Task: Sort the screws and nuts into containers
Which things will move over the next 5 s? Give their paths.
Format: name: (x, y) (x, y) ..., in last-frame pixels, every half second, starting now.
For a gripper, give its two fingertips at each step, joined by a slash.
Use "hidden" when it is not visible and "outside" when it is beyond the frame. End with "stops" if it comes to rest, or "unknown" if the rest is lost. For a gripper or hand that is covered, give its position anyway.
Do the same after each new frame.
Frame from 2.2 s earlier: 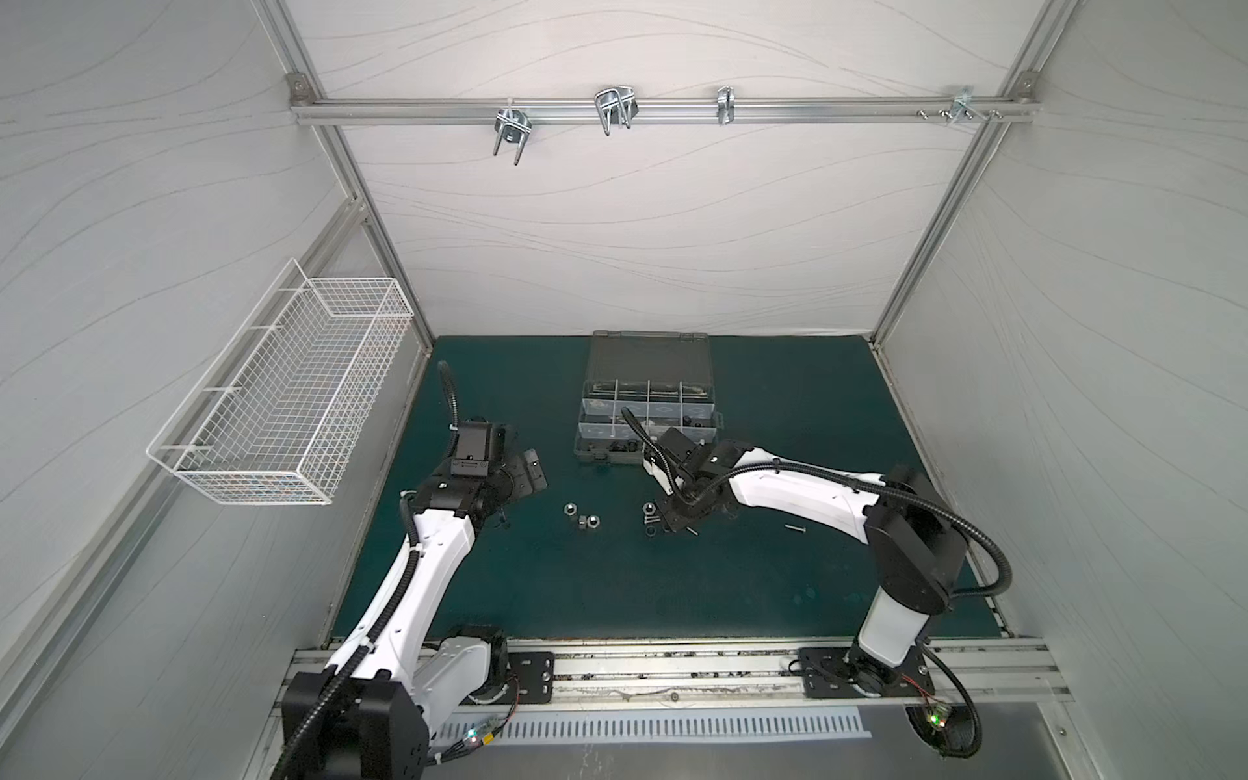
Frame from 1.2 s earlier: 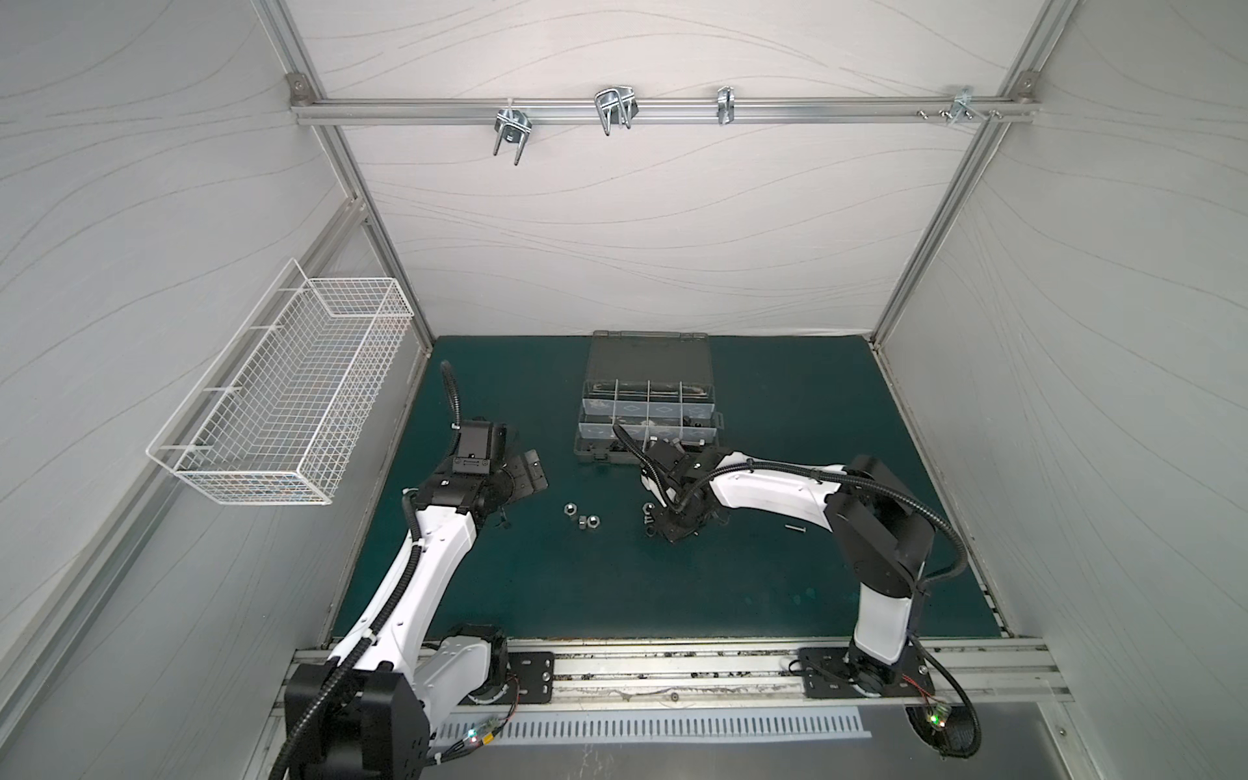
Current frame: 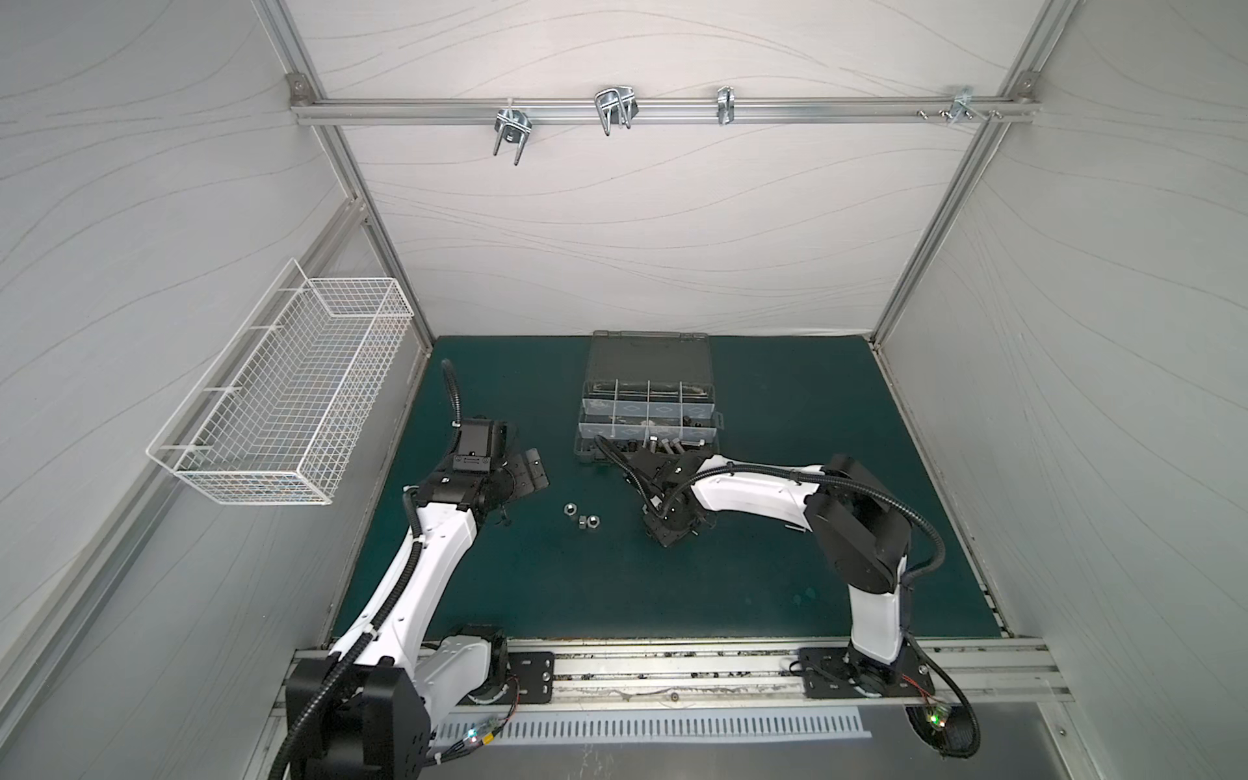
right gripper: (665, 546)/(653, 528) (665, 546)/(653, 528) (665, 544)/(653, 528) (664, 543)/(653, 528) (663, 541)/(653, 528) (666, 538)/(656, 524) (674, 523)/(664, 509) (688, 476)/(681, 462) (694, 421)/(690, 408) stops

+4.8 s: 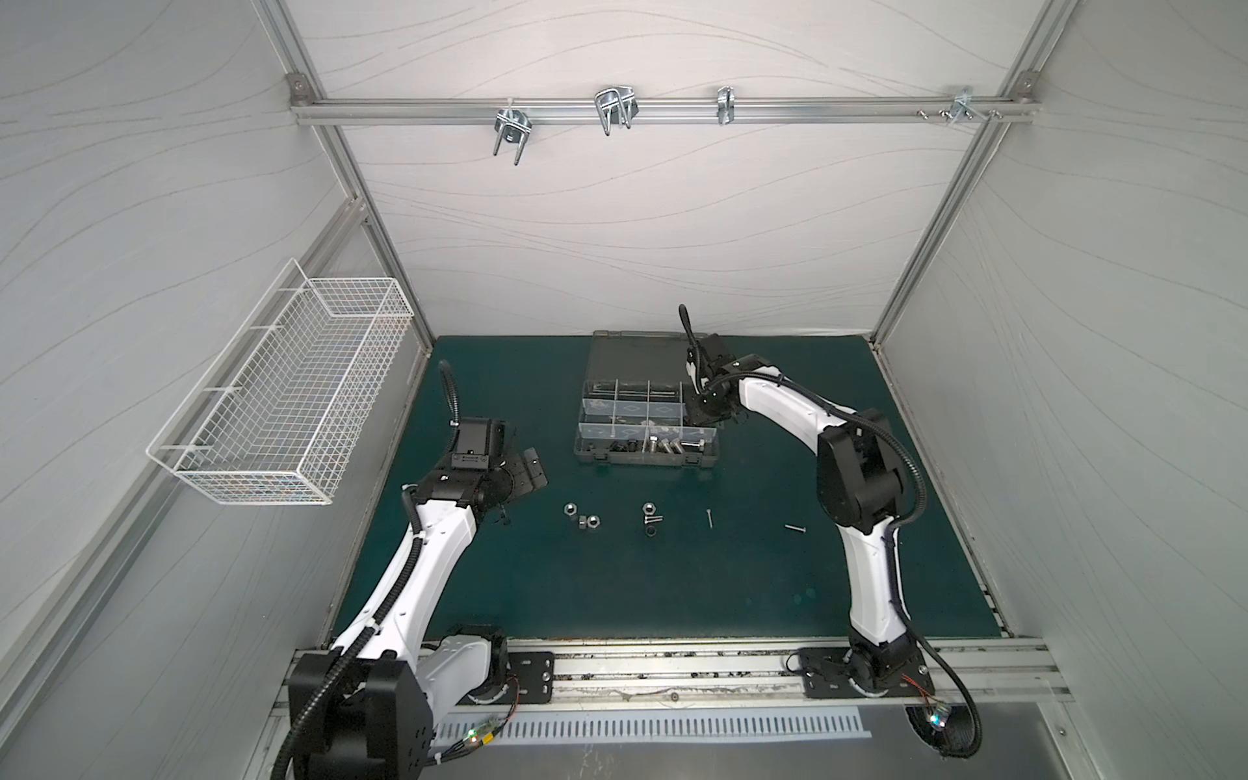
right gripper: (690, 425)/(686, 408) (696, 425)/(688, 400) (677, 477)/(662, 450) (659, 523)/(640, 494) (651, 540)/(632, 514) (651, 546)/(640, 530) (669, 503)/(659, 488) (686, 460)/(679, 446) (695, 430)/(690, 417) (692, 423)/(688, 409) (688, 424)/(684, 408)

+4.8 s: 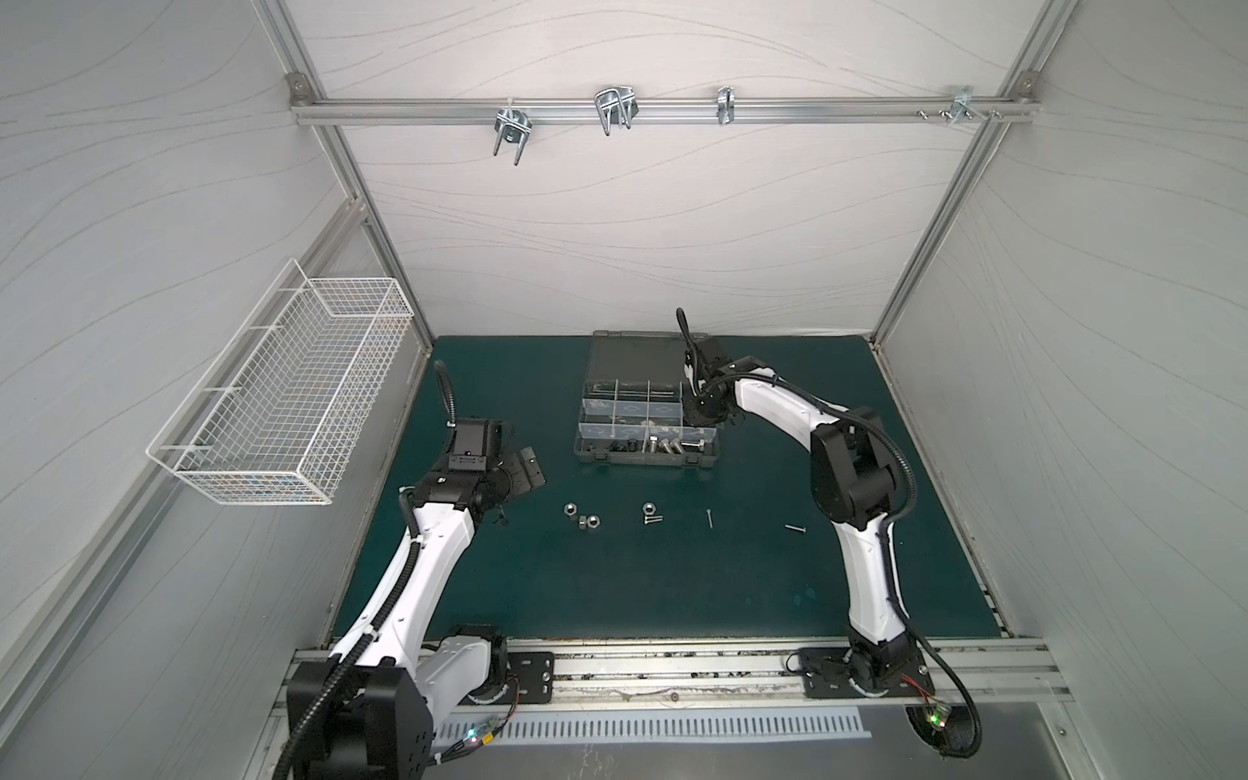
left gripper: (544, 484)/(532, 448) (544, 484)/(532, 448) (543, 483)/(532, 448) (546, 483)/(534, 449) (554, 497)/(550, 469) (559, 526)/(579, 510) (565, 525)/(589, 516) (567, 521)/(588, 513) (569, 518)/(586, 512) (569, 513)/(585, 507) (586, 476)/(601, 470)
right gripper: (688, 423)/(684, 409) (688, 425)/(684, 405) (700, 427)/(696, 398) (722, 445)/(717, 411) (732, 473)/(729, 437) (735, 480)/(732, 443) stops

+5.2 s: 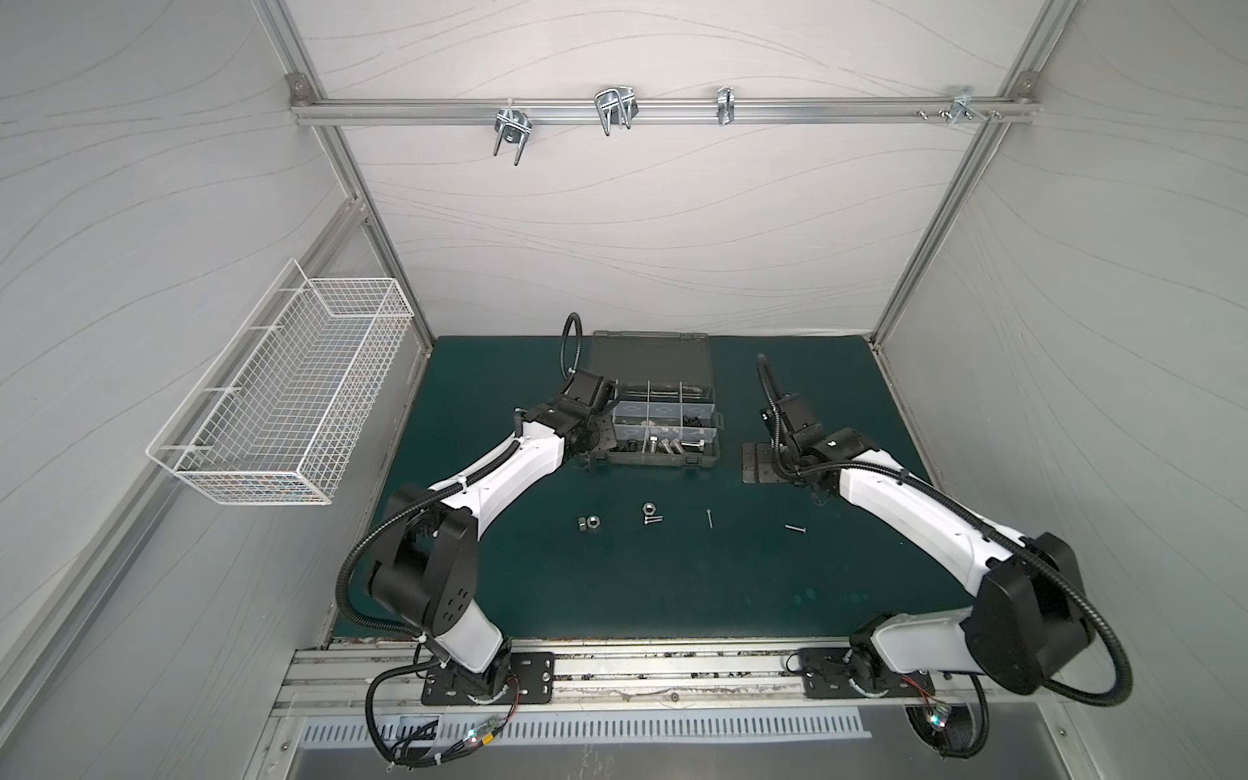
left gripper: (597, 452)/(612, 447) (640, 425)/(655, 421) (648, 424)/(668, 420) (657, 423)/(680, 419) (648, 422)/(676, 419) (622, 466)/(651, 464) (626, 501)/(655, 500) (636, 519)/(663, 519) (640, 515)/(661, 515) stops

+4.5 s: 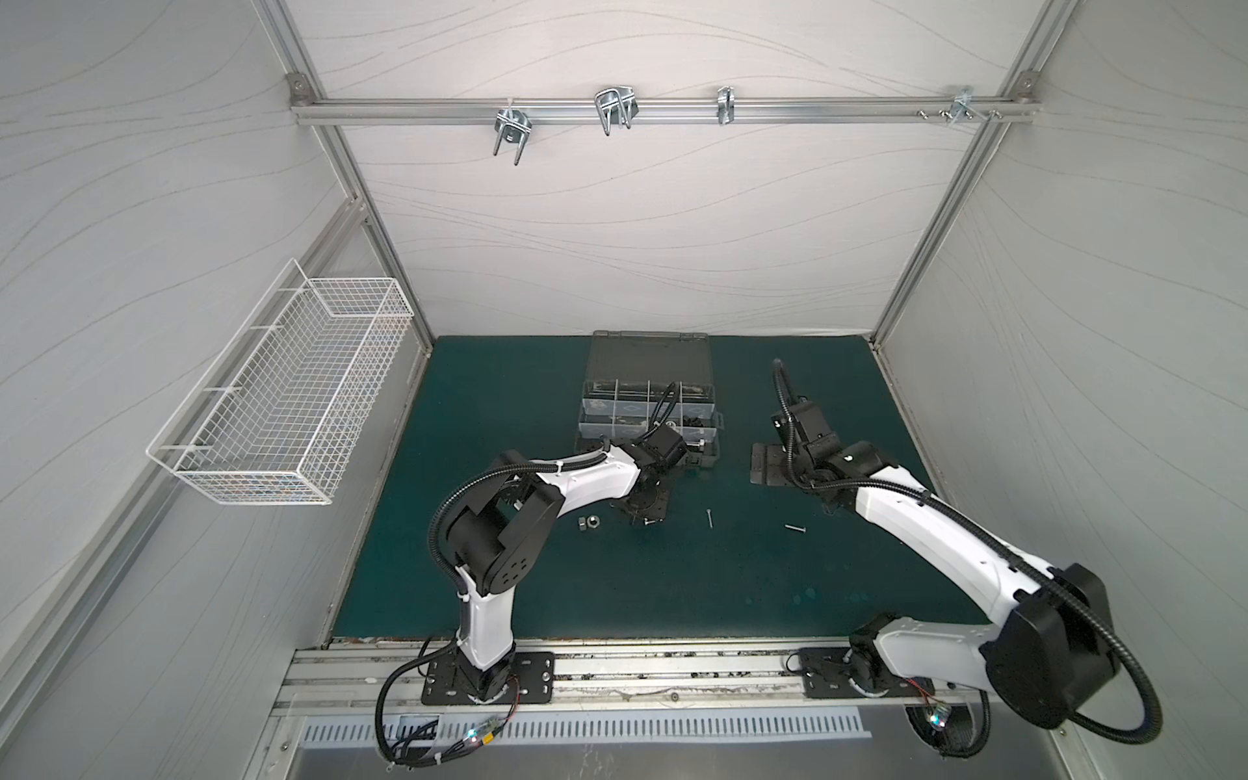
left gripper: (642, 515)/(659, 515) (644, 508)/(661, 509) (647, 501)/(663, 502) (657, 449)/(672, 450) (665, 419)/(681, 419) (665, 417)/(684, 417) (650, 425)/(675, 424) (624, 438)/(653, 436) (588, 493)/(617, 488) (572, 525)/(601, 519) (572, 532)/(599, 526)

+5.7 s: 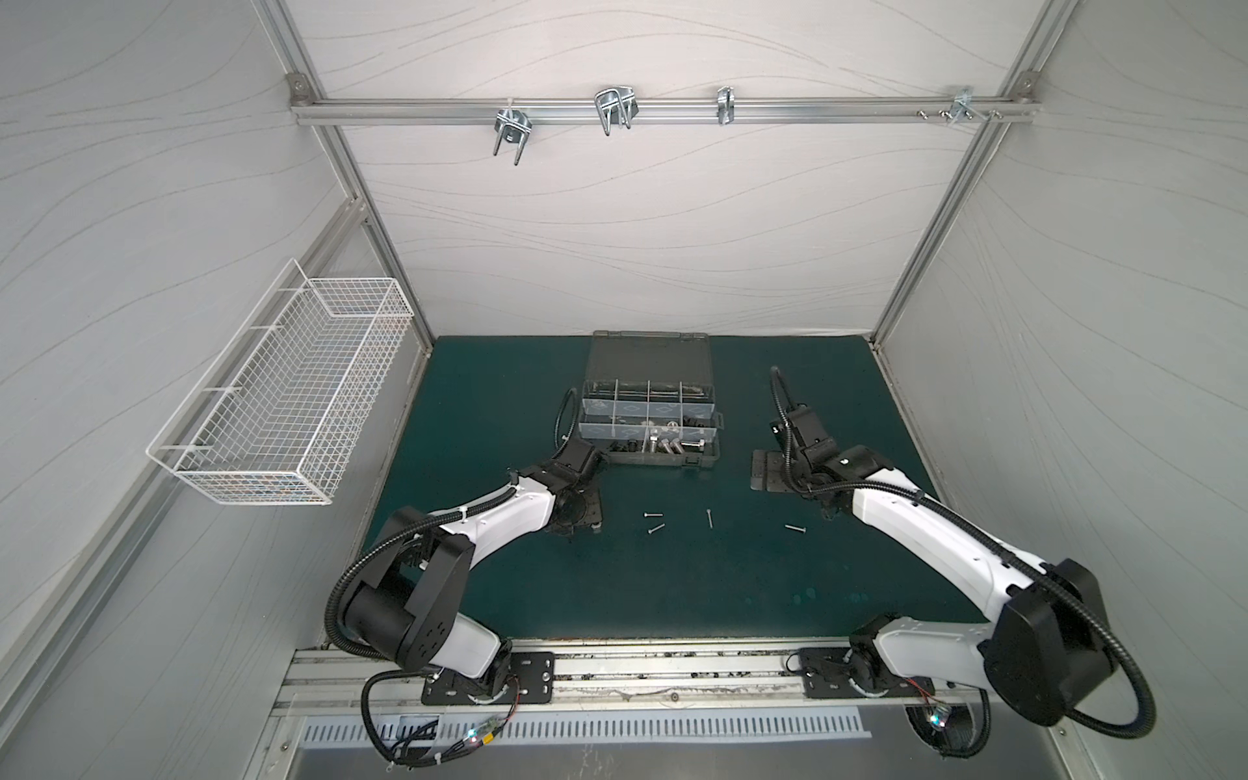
left gripper: (573, 530)/(599, 525) (573, 529)/(595, 521) (573, 530)/(593, 523) (573, 532)/(591, 526) (590, 504)/(607, 499) (618, 461)/(634, 457) (645, 435)/(661, 433) (661, 419)/(677, 417) stops

